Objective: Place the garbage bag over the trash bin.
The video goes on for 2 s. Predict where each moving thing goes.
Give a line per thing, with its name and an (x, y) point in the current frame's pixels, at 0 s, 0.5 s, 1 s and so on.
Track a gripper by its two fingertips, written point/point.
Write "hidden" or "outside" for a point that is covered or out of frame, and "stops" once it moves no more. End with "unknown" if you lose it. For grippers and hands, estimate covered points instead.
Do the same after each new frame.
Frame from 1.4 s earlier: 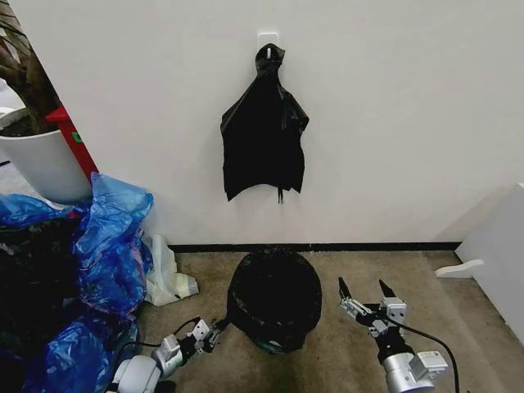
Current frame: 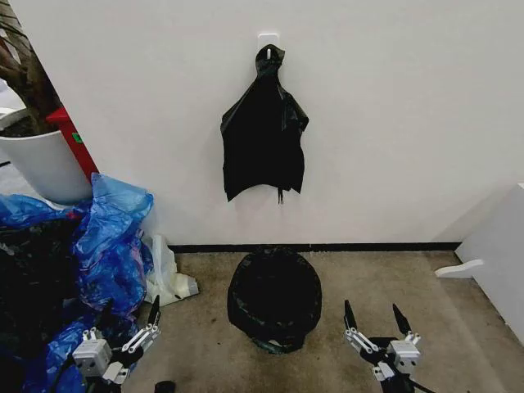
robot's right gripper: (388, 302)/(348, 301) (402, 307)/(361, 306) (407, 312)/(366, 310) stops

